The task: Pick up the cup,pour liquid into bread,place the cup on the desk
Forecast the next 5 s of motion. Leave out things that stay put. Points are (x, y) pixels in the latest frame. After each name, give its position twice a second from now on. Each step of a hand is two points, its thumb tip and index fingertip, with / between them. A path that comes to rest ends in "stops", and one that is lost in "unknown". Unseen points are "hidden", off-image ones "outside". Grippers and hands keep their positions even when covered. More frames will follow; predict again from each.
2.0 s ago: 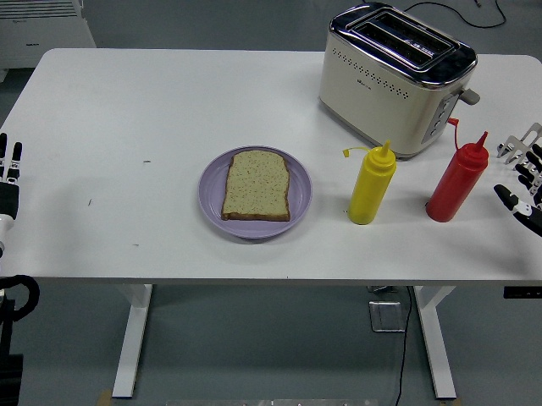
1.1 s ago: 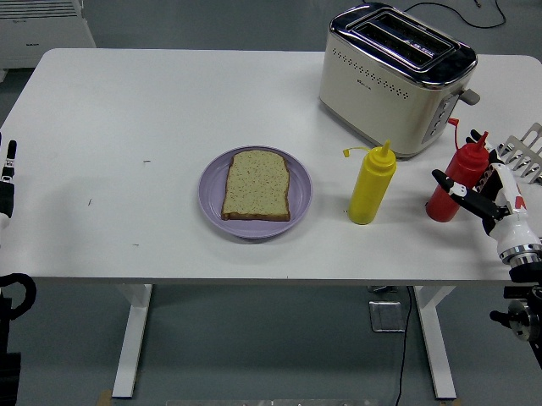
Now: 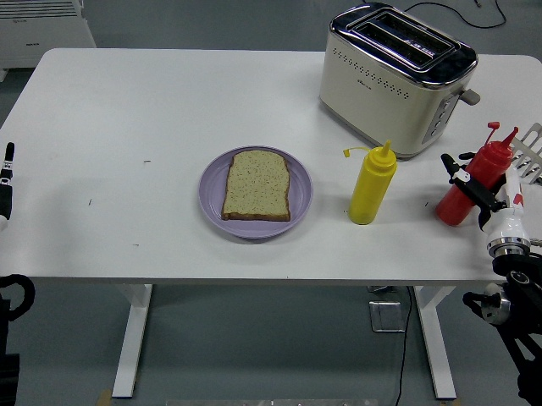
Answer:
red squeeze bottle: (475, 180) (482, 182) (501, 158) (500, 76) (423, 42) (370, 47) (352, 64) (342, 77) (363, 47) (421, 18) (493, 51)
right hand: (444, 156)/(462, 156) (451, 152)/(466, 160) (471, 126)/(482, 138) (454, 58)/(462, 62) (378, 50)/(379, 36) (339, 73)/(328, 30) (326, 94)/(315, 51) (319, 108)/(306, 66) (331, 74)/(327, 32) (373, 24)/(376, 19) (460, 22)/(473, 27)

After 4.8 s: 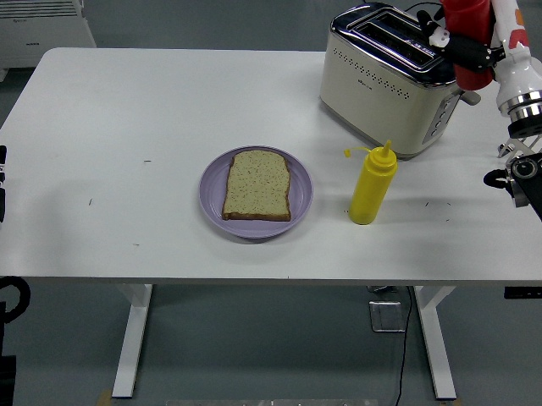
red squeeze bottle: (468, 30) (529, 83) (509, 124) (484, 162) (460, 168) (456, 170) (459, 174) (461, 178) stops
right hand: (421, 14)/(437, 15) (517, 34)/(528, 45) (491, 85)/(500, 95) (462, 129)/(470, 139) (440, 138)/(447, 144) (436, 141)/(444, 146) (439, 147)/(446, 151) (439, 152)/(446, 156) (437, 159)/(447, 151) (434, 165)/(461, 141) (447, 169)/(486, 134)

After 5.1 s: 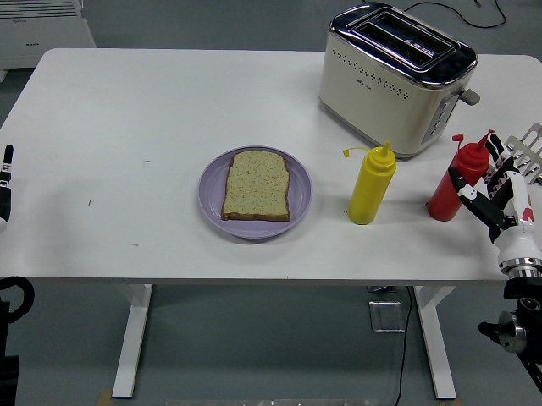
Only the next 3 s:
right hand: (451, 170)/(491, 134) (470, 179)/(511, 140) outside (533, 145)/(540, 135) (524, 148)/(537, 137) (523, 151)/(536, 140) (522, 153)/(535, 141)

